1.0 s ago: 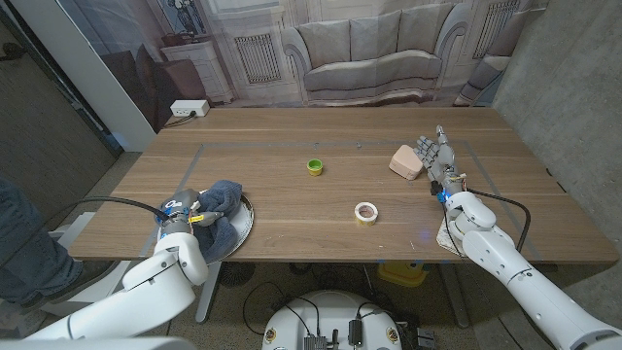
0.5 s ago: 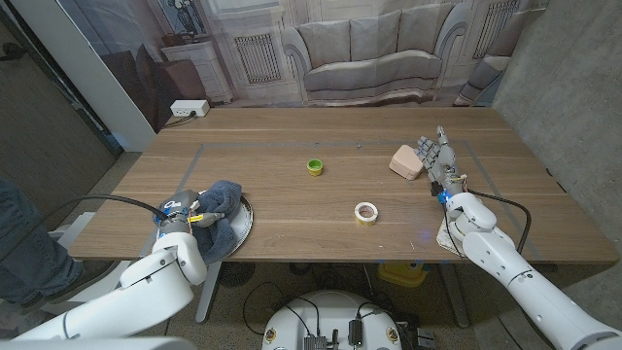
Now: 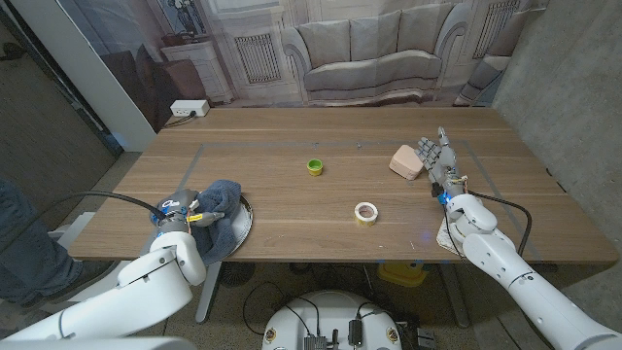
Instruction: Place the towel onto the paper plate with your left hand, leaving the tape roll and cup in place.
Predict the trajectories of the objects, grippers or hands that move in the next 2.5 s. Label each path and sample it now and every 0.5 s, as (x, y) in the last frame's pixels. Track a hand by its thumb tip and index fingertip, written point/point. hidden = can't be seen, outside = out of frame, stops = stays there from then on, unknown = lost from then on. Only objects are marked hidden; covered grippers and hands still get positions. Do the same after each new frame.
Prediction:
left robot hand: (224, 215)/(208, 195) (224, 214)/(208, 195) (221, 207)/(203, 191) (221, 200)/(199, 182) (222, 192)/(199, 174) (217, 184)/(195, 165)

